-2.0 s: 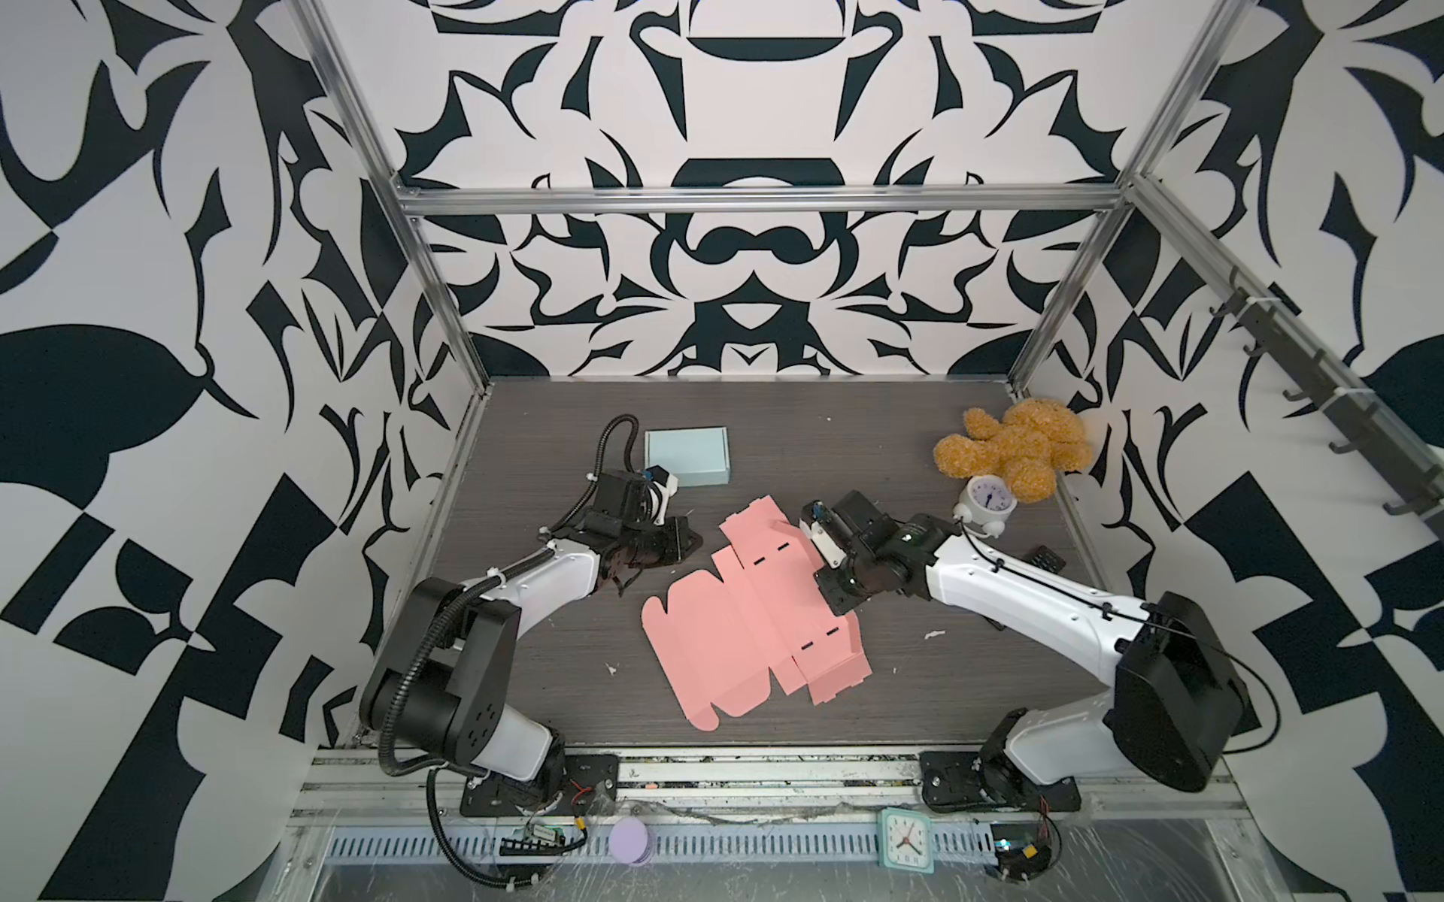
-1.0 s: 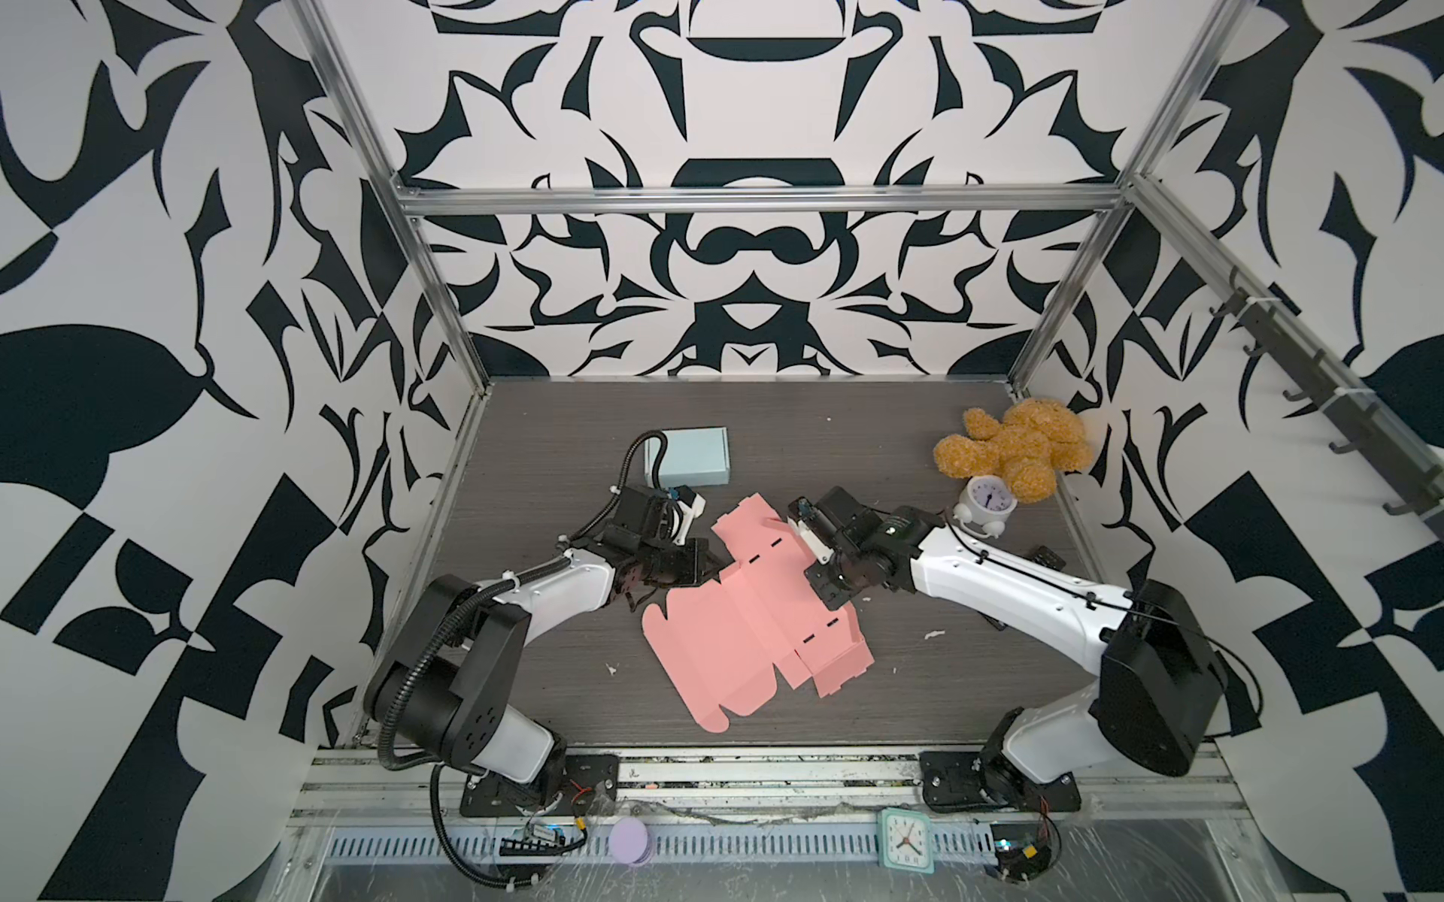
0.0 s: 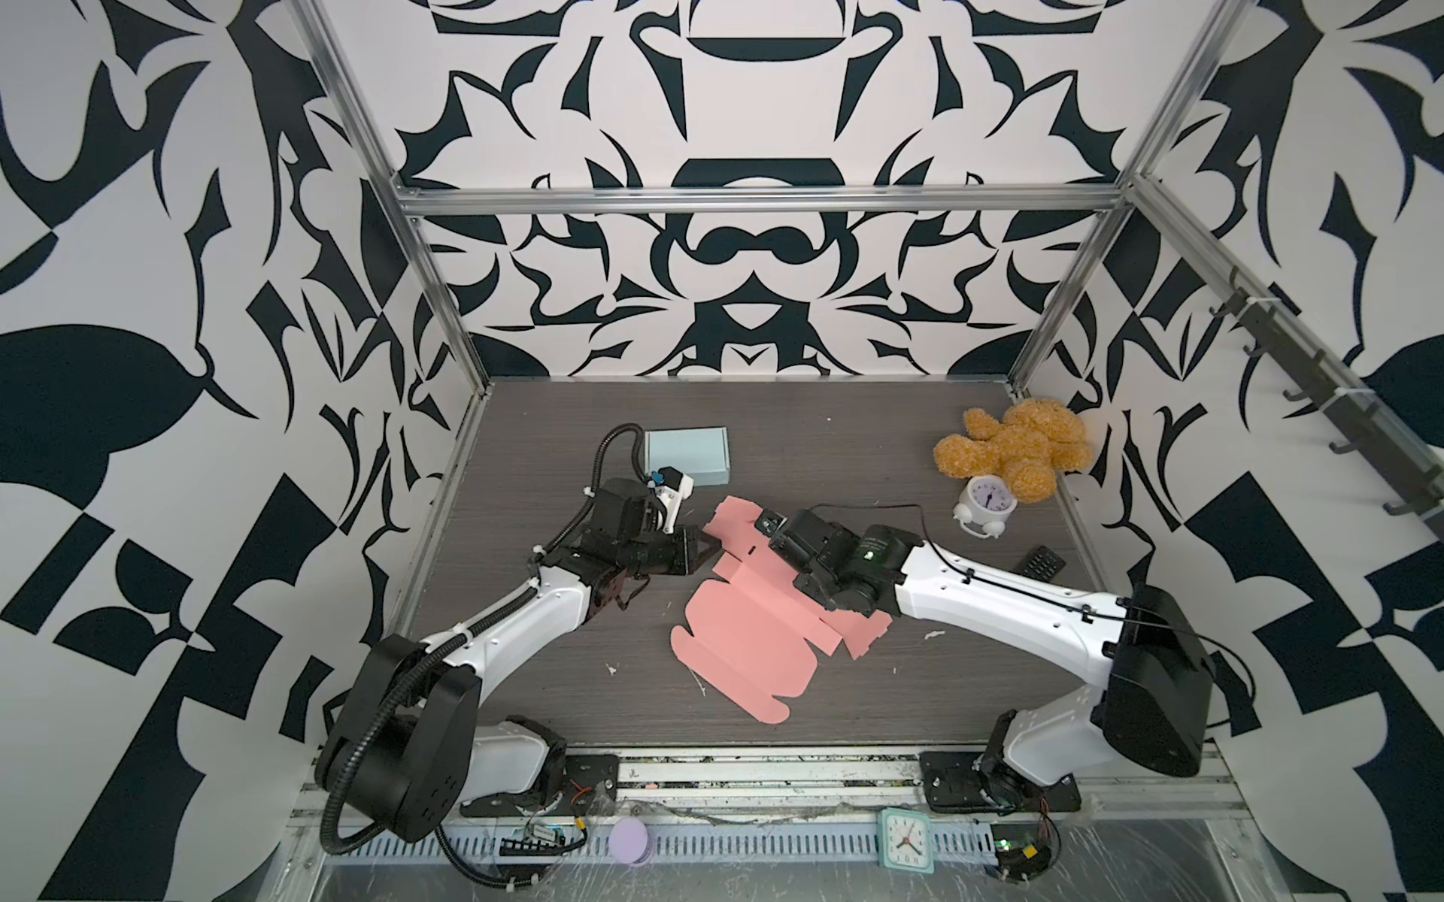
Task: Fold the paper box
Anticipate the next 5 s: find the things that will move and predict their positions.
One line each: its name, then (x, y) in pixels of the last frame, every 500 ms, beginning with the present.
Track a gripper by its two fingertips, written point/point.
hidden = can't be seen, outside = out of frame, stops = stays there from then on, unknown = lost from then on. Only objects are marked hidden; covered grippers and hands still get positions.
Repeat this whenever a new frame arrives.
robot's left gripper: (717, 544)/(718, 544) (683, 517)/(684, 517) (682, 525)/(683, 525) (704, 536)/(704, 536) (708, 561)/(710, 560) (702, 592)/(709, 591) (699, 601)/(709, 601) (704, 601)/(717, 603) stops
robot's right gripper: (825, 554)/(825, 553) (810, 543)/(811, 542) (798, 552)/(798, 550) (789, 549)/(789, 548) (784, 550)/(784, 549) (780, 556)/(781, 555) (780, 558)/(780, 557) (777, 561)/(777, 560) stops

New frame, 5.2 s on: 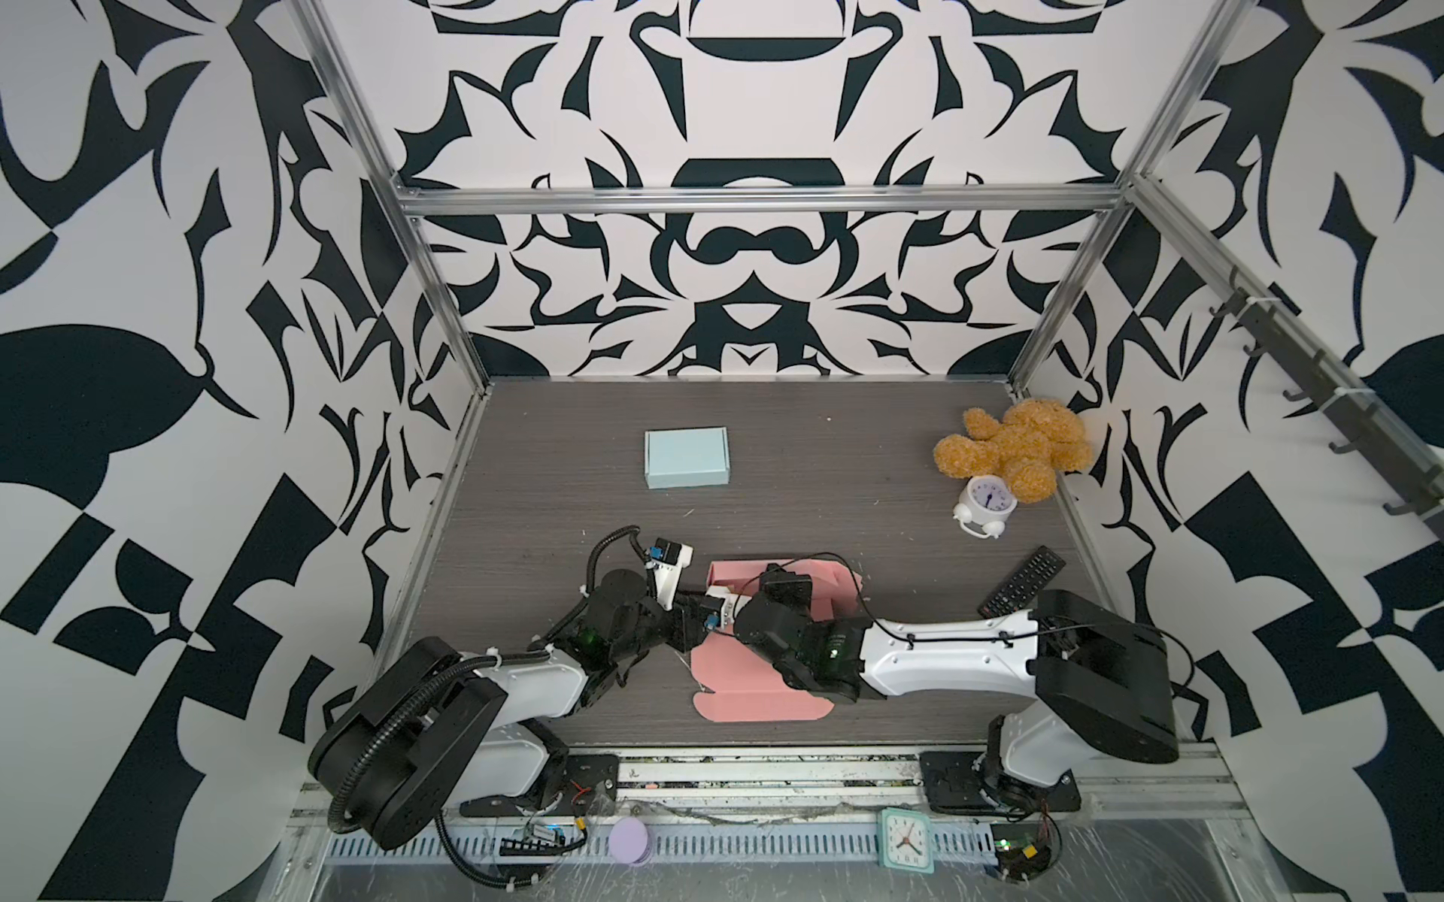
pink paper box: (772, 638) (772, 643) (758, 645) (756, 646) (754, 647) (751, 647) (736, 658) (734, 661) (729, 663) stops
robot's right gripper: (772, 568)/(772, 567) (773, 574)/(773, 572) (763, 593)/(767, 574) (761, 580)/(790, 544) (759, 556)/(790, 540) (748, 564)/(774, 555) (740, 576)/(762, 570) (723, 592)/(743, 587) (725, 598)/(741, 593) (722, 604)/(737, 601) (724, 610)/(739, 606)

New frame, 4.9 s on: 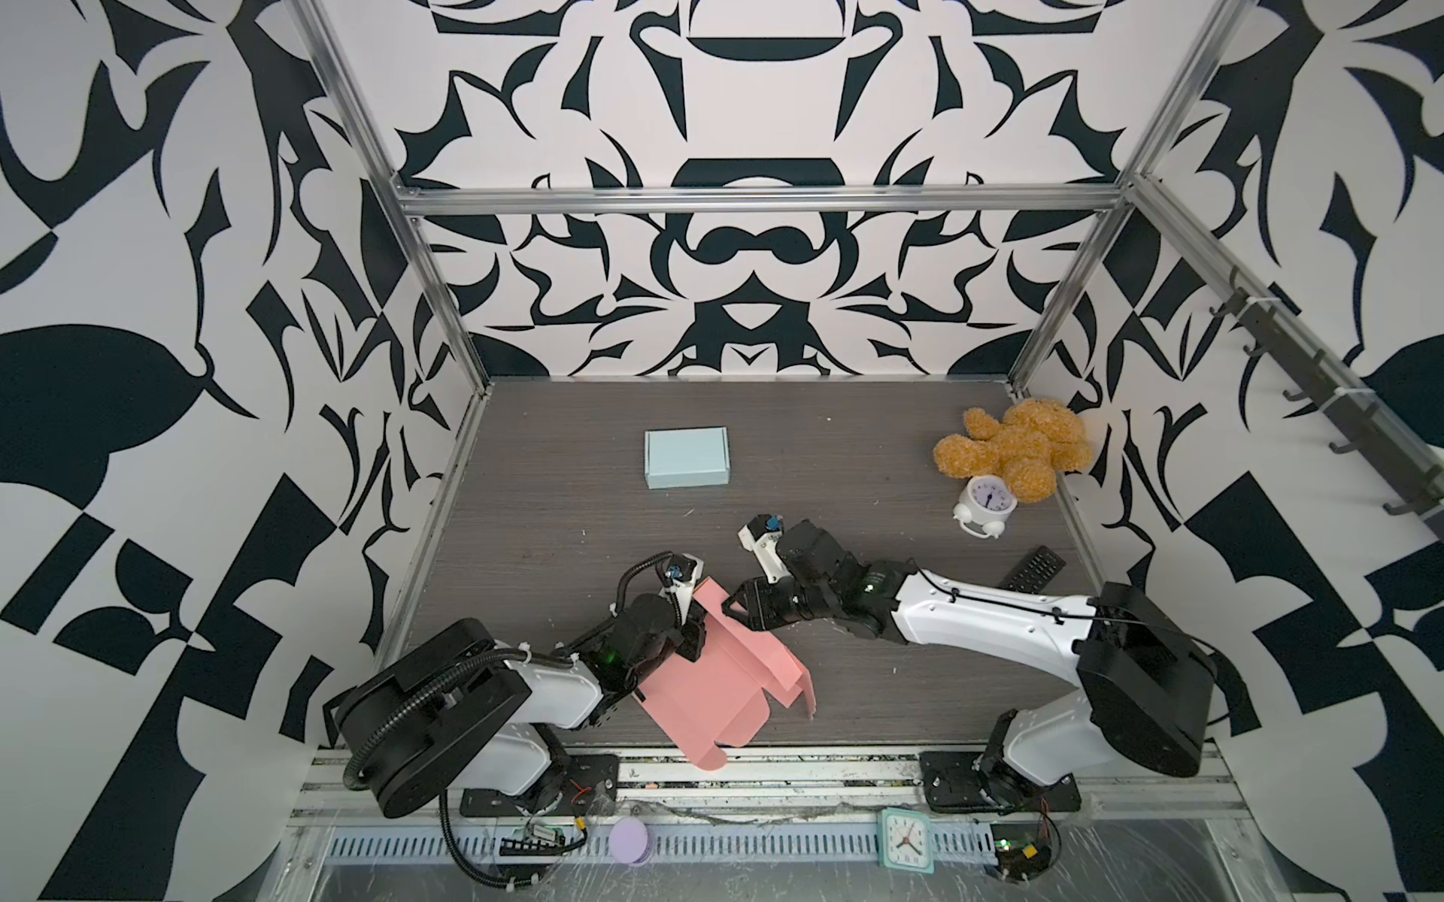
pink paper box: (722, 670) (724, 667) (718, 672) (718, 671) (720, 671) (720, 670) (729, 653) (736, 631) (738, 631) (742, 628) (740, 614)
robot's left gripper: (700, 594)/(710, 598) (703, 595)/(707, 597) (697, 600)/(709, 605) (697, 605)/(704, 608) (698, 598)/(708, 603) (699, 598)/(704, 600) (695, 585)/(699, 587) (690, 569)/(694, 570) (687, 575)/(691, 575) (692, 573)/(696, 574) (684, 564)/(688, 564)
robot's right gripper: (724, 609)/(739, 605) (722, 604)/(737, 600) (722, 615)/(737, 611) (725, 614)/(739, 610) (725, 613)/(739, 610) (726, 610)/(741, 606) (761, 594)/(783, 586) (803, 576)/(808, 574) (799, 581)/(801, 580) (784, 575)/(787, 573) (792, 563)/(798, 559)

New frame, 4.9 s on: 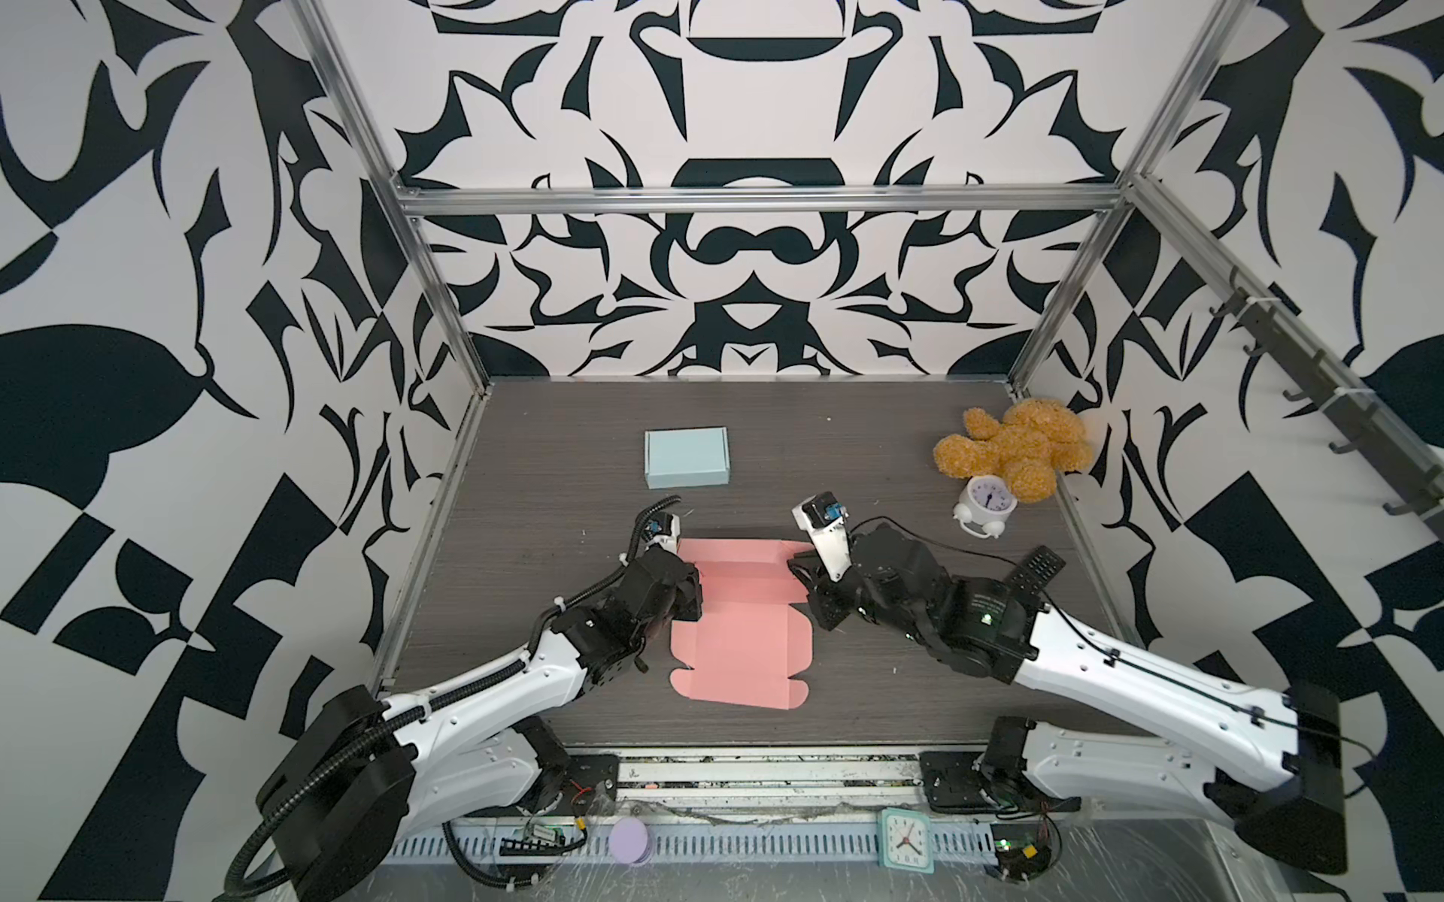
pink paper box: (742, 618) (724, 586) (727, 591) (729, 594) (730, 595) (731, 597) (730, 599) (728, 602) (727, 607) (730, 616) (733, 625)
robot's left gripper: (687, 566)/(691, 566) (658, 555)/(661, 555) (660, 558)/(664, 557) (667, 562)/(671, 561) (668, 563)/(671, 562) (669, 567)/(673, 566) (667, 568)/(670, 567) (666, 571)/(670, 570) (669, 574)/(673, 574) (679, 582)/(682, 582) (683, 584)/(686, 584)
robot's right gripper: (789, 563)/(795, 558) (811, 565)/(812, 564) (796, 569)/(796, 568) (782, 567)/(783, 567) (778, 569)/(779, 568) (771, 573)/(771, 573) (762, 573)/(762, 572) (785, 582)/(796, 572) (819, 568)/(834, 557) (790, 587)/(806, 567) (778, 596)/(789, 579)

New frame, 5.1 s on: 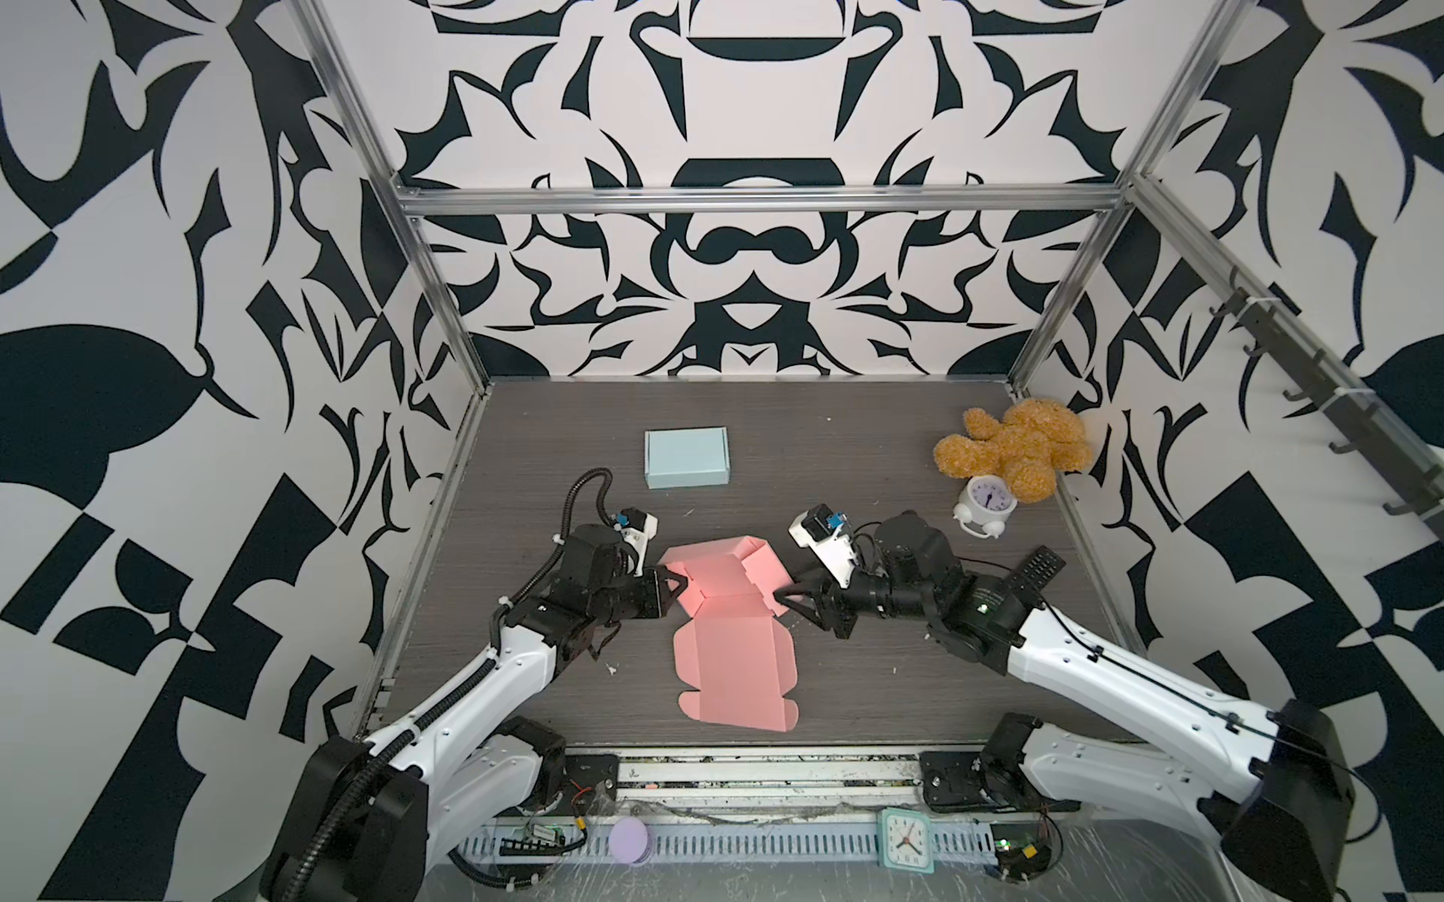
robot's right gripper: (775, 594)/(785, 578) (765, 590)/(774, 576) (756, 584)/(767, 569) (742, 583)/(755, 568) (733, 576)/(749, 560) (726, 568)/(741, 552) (731, 558)/(744, 544) (736, 544)/(741, 538) (742, 539)/(749, 531) stops

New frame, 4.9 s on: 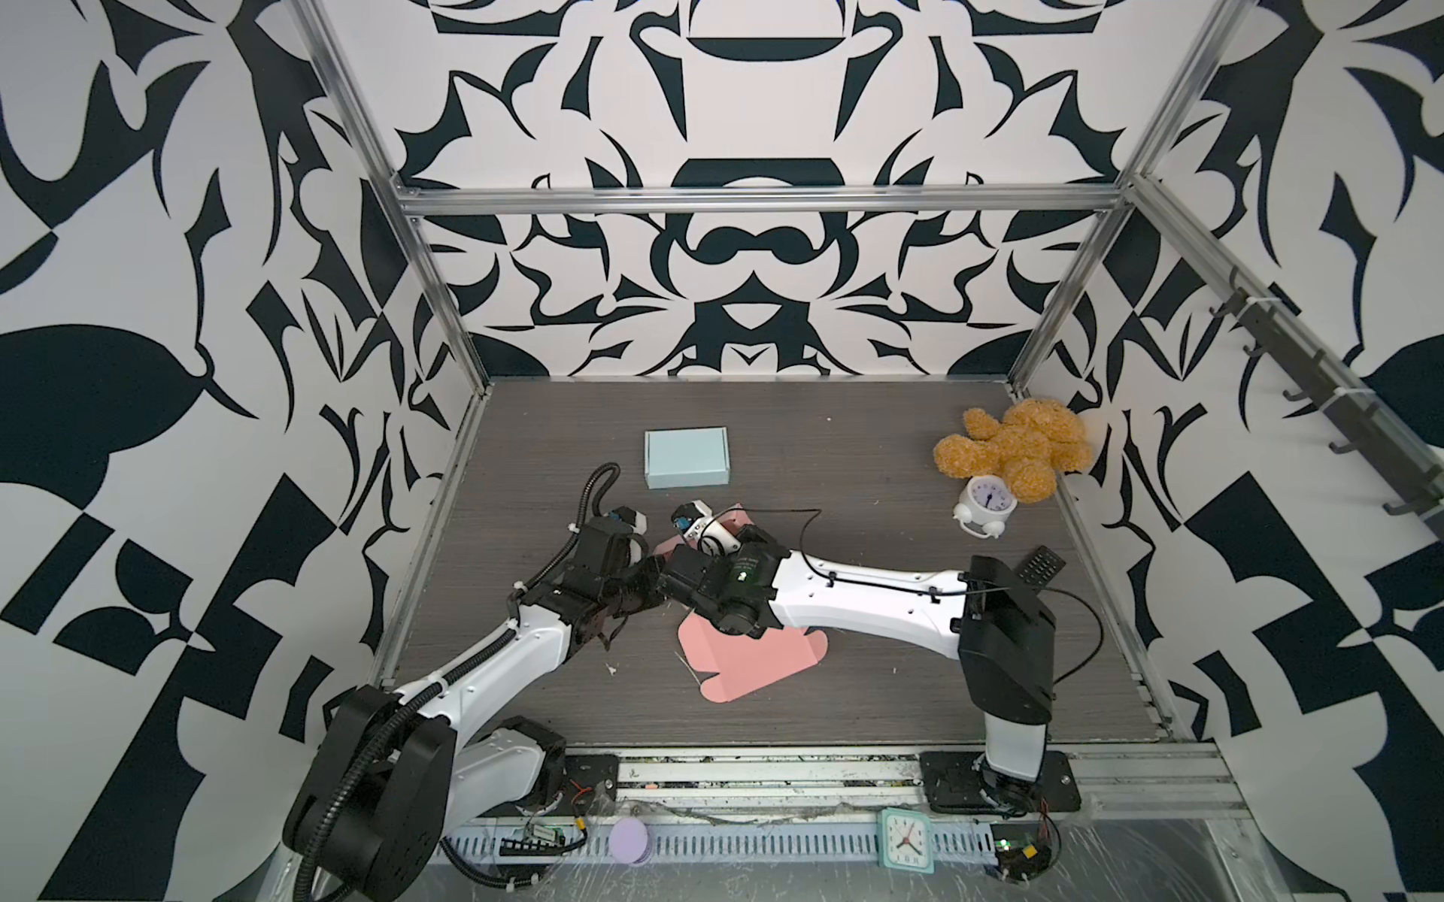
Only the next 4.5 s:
pink paper box: (738, 607) (740, 602) (738, 600) (745, 614) (752, 627) (760, 638) (767, 635) (764, 634) stops
robot's left gripper: (675, 578)/(678, 577) (676, 578)/(679, 577) (676, 574)/(679, 573) (680, 566)/(683, 565) (694, 564)/(698, 565) (733, 571)/(736, 573) (745, 568)/(748, 570) (743, 566)/(751, 571) (743, 567)/(754, 574) (733, 577)/(754, 589)
robot's right gripper: (750, 536)/(757, 529) (752, 530)/(753, 528) (750, 534)/(758, 526) (735, 553)/(762, 528) (750, 548)/(791, 523) (762, 556)/(800, 540) (761, 571)/(798, 556) (765, 576)/(799, 561) (769, 578)/(801, 563) (781, 569)/(807, 559)

